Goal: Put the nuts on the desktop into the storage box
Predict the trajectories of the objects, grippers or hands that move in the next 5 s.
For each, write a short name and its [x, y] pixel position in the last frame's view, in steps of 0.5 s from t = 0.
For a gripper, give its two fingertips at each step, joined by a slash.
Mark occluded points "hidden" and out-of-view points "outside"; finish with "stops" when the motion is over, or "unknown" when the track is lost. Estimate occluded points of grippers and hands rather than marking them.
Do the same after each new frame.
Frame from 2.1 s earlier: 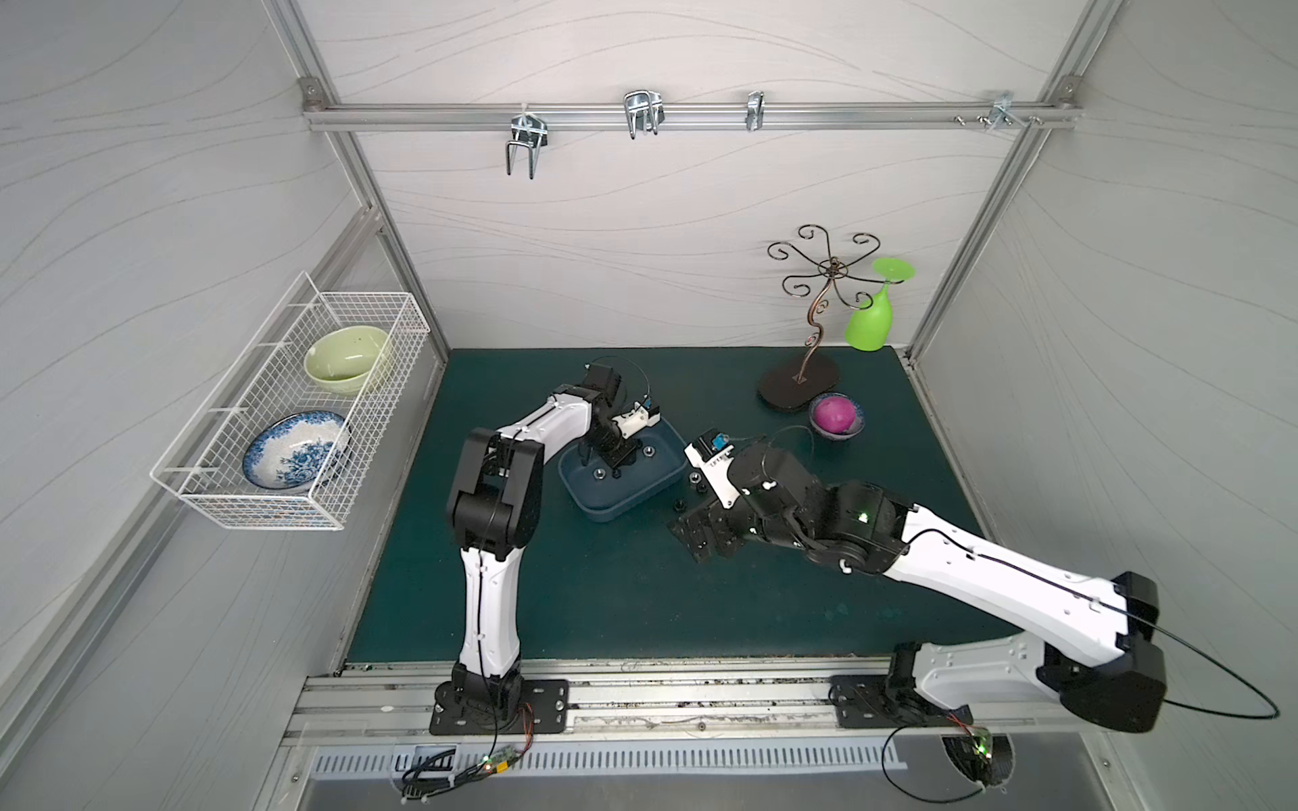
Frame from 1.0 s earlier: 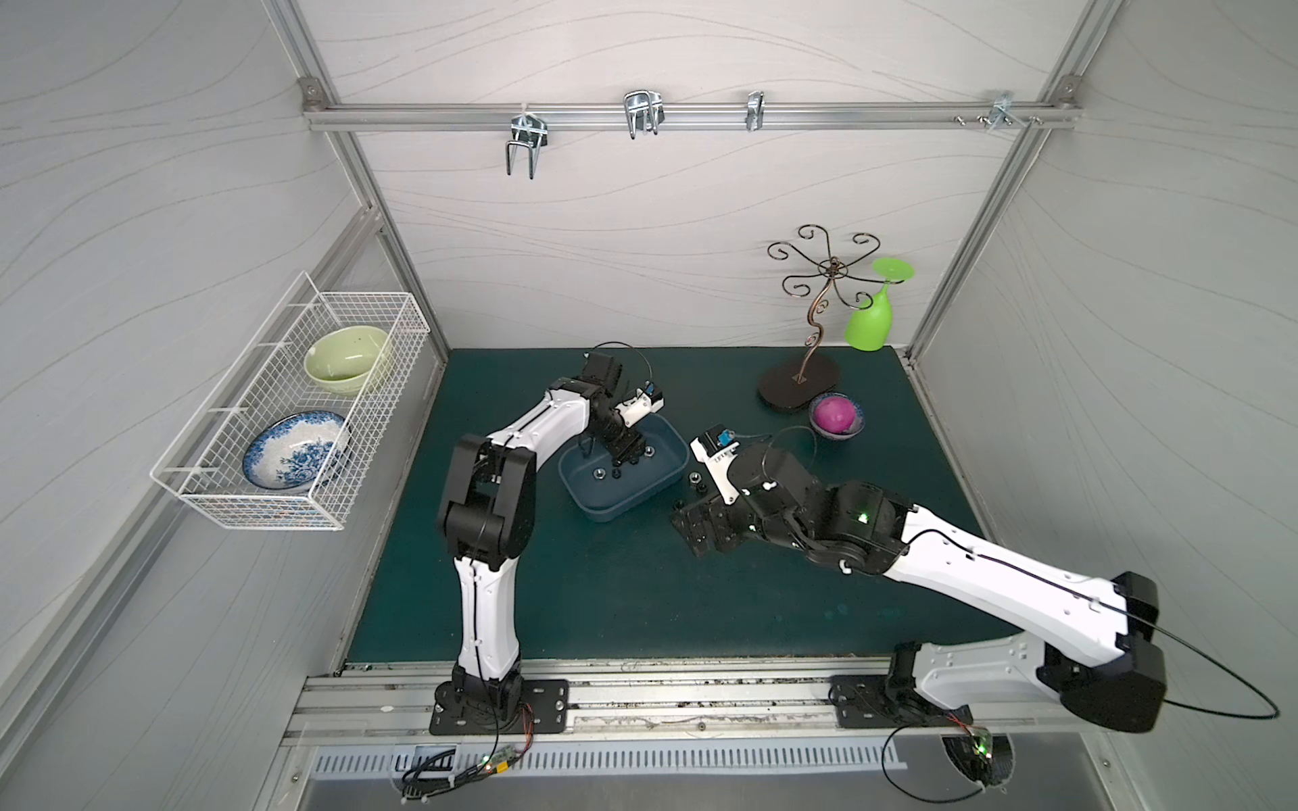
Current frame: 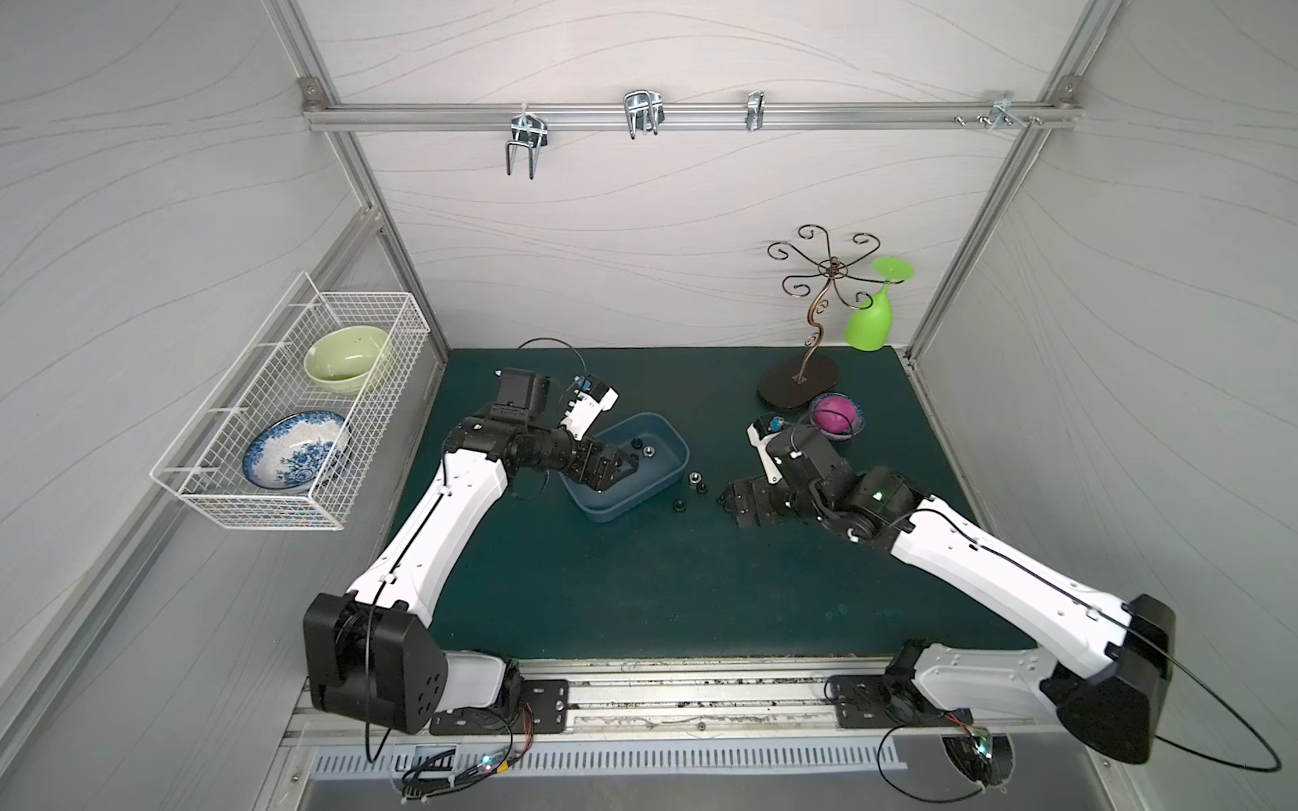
left gripper: [621, 485]/[639, 464] [616, 519]/[637, 496] [609, 541]/[632, 517] [600, 554]/[623, 529] [594, 558]/[617, 533] [598, 545]/[621, 523] [604, 523]/[629, 501] [608, 503]/[630, 481] [606, 487]/[628, 464] [600, 489]/[621, 464] [589, 491]/[610, 465]
right gripper: [718, 499]/[740, 527] [718, 502]/[737, 529] [704, 500]/[721, 526] [682, 497]/[695, 520] [673, 497]/[684, 517] [671, 503]/[677, 509] [661, 493]/[667, 499] [651, 474]/[657, 480] [645, 459]/[651, 466] [642, 457]/[649, 463] [630, 458]/[636, 464]

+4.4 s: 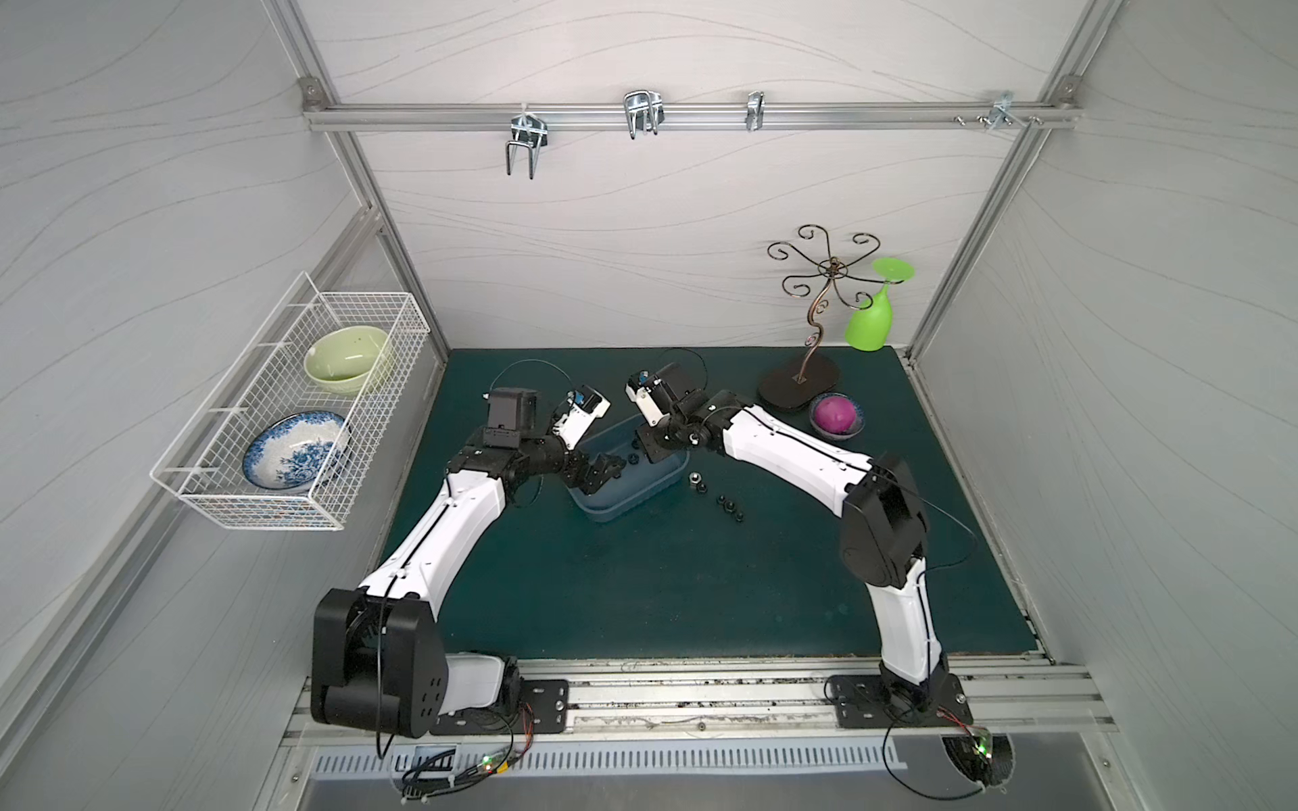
left gripper: [602, 489]/[623, 464] [591, 490]/[612, 465] [579, 492]/[601, 466] [572, 496]/[594, 470] [572, 498]/[594, 473] [572, 501]/[594, 476] [574, 496]/[596, 472] [576, 491]/[599, 466] [586, 485]/[608, 461] [621, 484]/[645, 462] [642, 516]/[669, 496]
right gripper: [645, 456]/[651, 462] [633, 458]/[639, 464] [620, 459]/[626, 466] [614, 460]/[621, 467] [613, 459]/[622, 469] [613, 458]/[623, 470] [619, 451]/[632, 466] [627, 442]/[641, 462] [642, 442]/[658, 464] [684, 470]/[703, 494] [714, 494]/[731, 520]

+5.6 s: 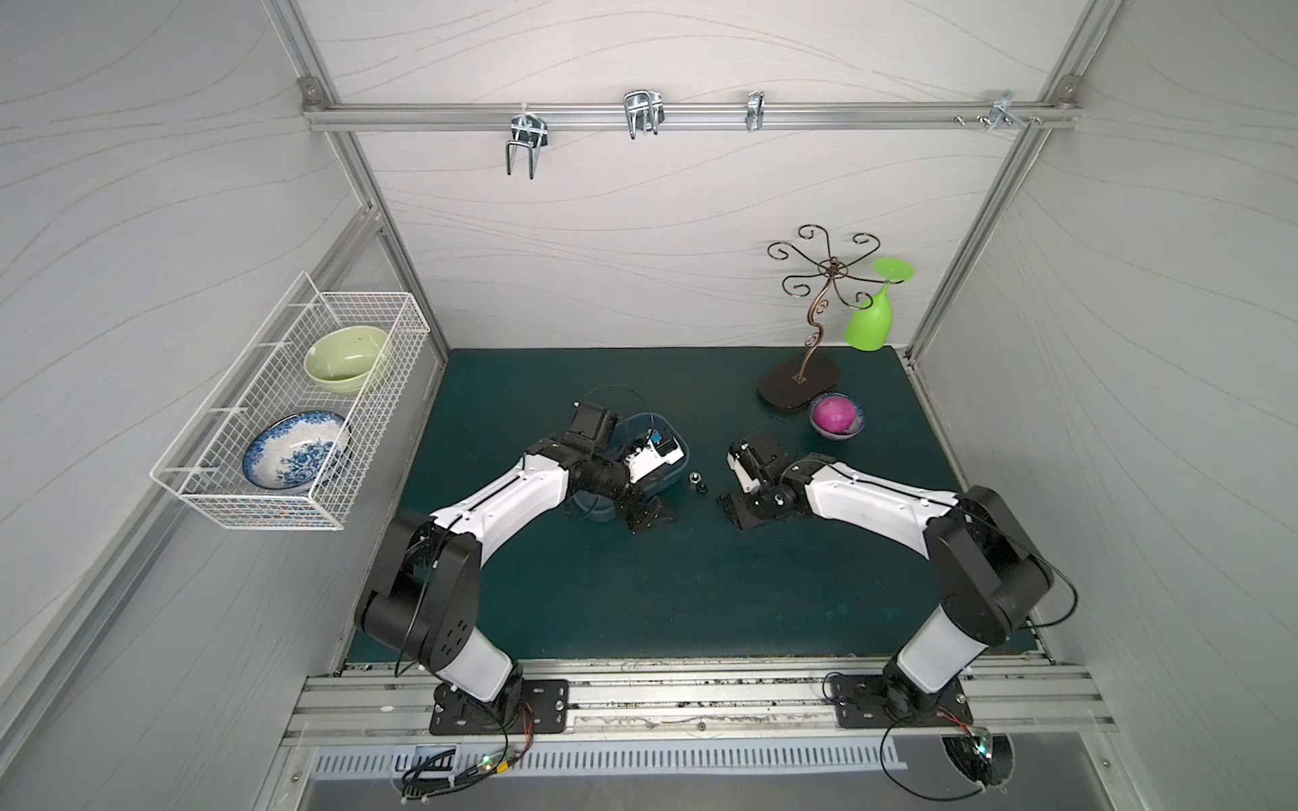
left gripper: [645, 533]/[675, 515] [645, 532]/[675, 513] [645, 531]/[675, 513] [635, 513]/[662, 493] [607, 499]/[632, 478] [585, 501]/[609, 478] [572, 499]/[597, 477] [575, 499]/[599, 476] [581, 499]/[606, 475] [593, 495]/[617, 473] [596, 495]/[620, 472]
right gripper: [720, 505]/[738, 531] [727, 508]/[738, 530] [730, 517]/[737, 528] [720, 508]/[726, 516] [695, 487]/[701, 495] [660, 475]/[666, 481] [636, 464]/[642, 470] [633, 456]/[640, 462] [636, 449]/[644, 455] stops

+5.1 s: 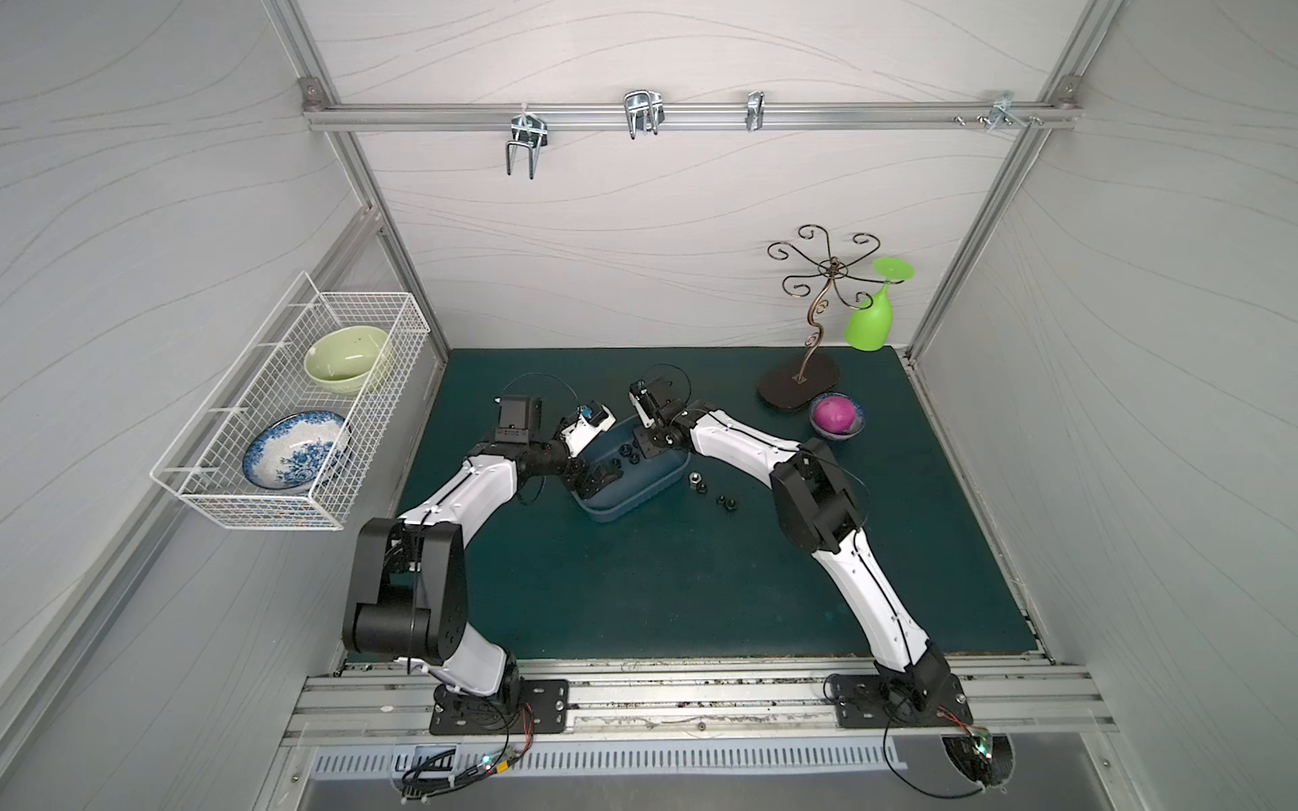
left gripper: [596, 495]/[621, 472] [596, 496]/[621, 474] [593, 495]/[618, 473] [614, 504]/[638, 483] [635, 525]/[662, 503] [636, 537]/[665, 517] [635, 535]/[663, 515] [632, 535]/[661, 515] stops
right gripper: [637, 440]/[651, 456] [638, 427]/[654, 447] [658, 413]/[676, 440] [686, 448]/[705, 476] [705, 487]/[725, 515] [709, 491]/[727, 516] [695, 491]/[713, 511] [692, 484]/[709, 499] stops

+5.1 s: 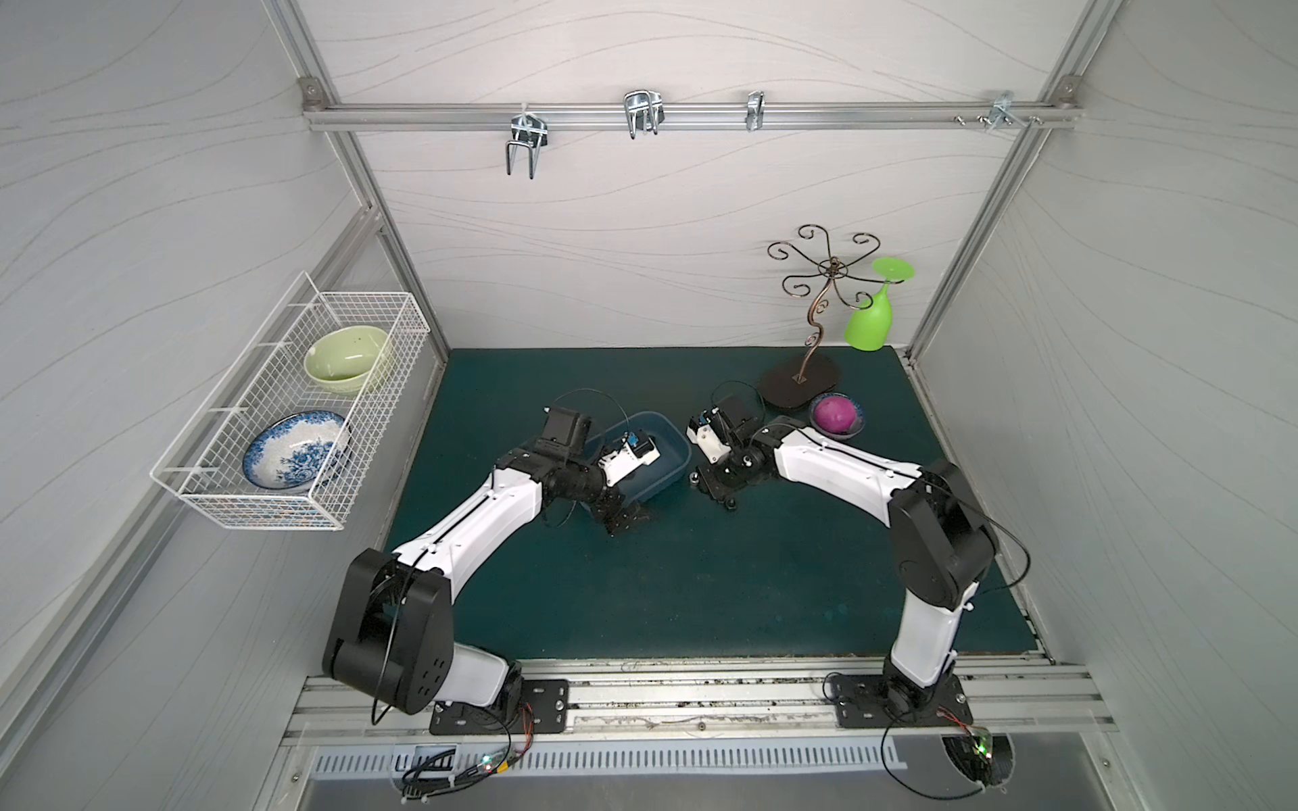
black hex nut: [702, 485] [685, 476] [657, 458] [626, 458] [615, 463] [611, 464] [610, 464] [610, 464] hidden hidden hidden
left gripper: [623, 535]/[649, 515] [604, 523]/[631, 503] [580, 515]/[606, 495] [563, 503]/[589, 481] [560, 499]/[585, 476] [560, 501]/[584, 476] [560, 501]/[584, 478] [560, 501]/[584, 478] [580, 496]/[604, 475] [602, 492]/[625, 471] [628, 489]/[648, 468]
right gripper: [698, 481]/[706, 491] [681, 472]/[689, 483] [653, 454]/[661, 464] [622, 454]/[630, 465] [611, 459]/[619, 469] [607, 460]/[615, 470] [605, 459]/[615, 472] [601, 456]/[618, 476] [629, 456]/[648, 479] [659, 456]/[679, 481] [701, 473]/[725, 501]

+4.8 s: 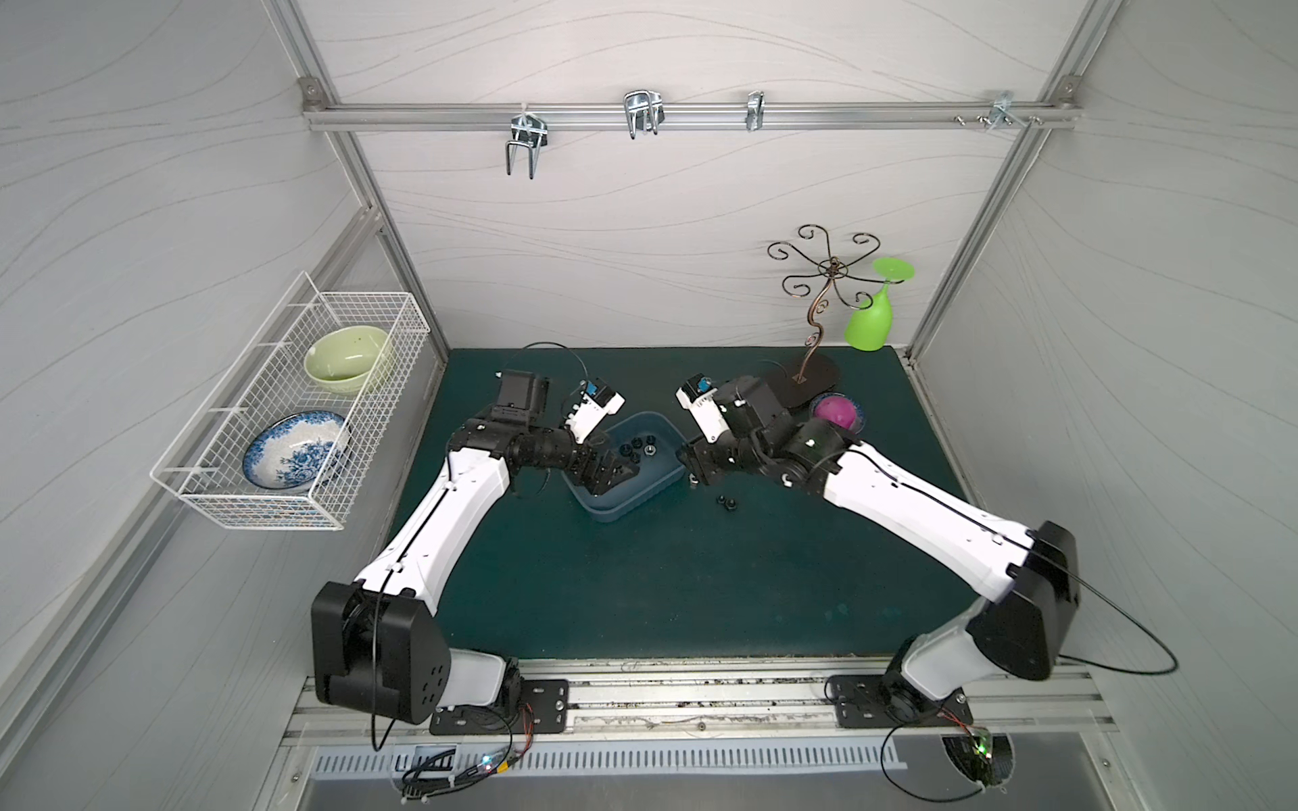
left gripper: [617, 489]/[639, 468] [653, 490]/[672, 470] [701, 498]/[723, 480] [717, 510]/[740, 494] [724, 517]/[747, 503] [730, 523]/[755, 511] [730, 521]/[755, 511] [726, 523]/[750, 515] stops
right gripper: [679, 456]/[700, 483] [736, 502]/[763, 533] [753, 529]/[775, 563] [761, 554]/[781, 586] [762, 566]/[782, 597] [763, 578]/[783, 608] stops

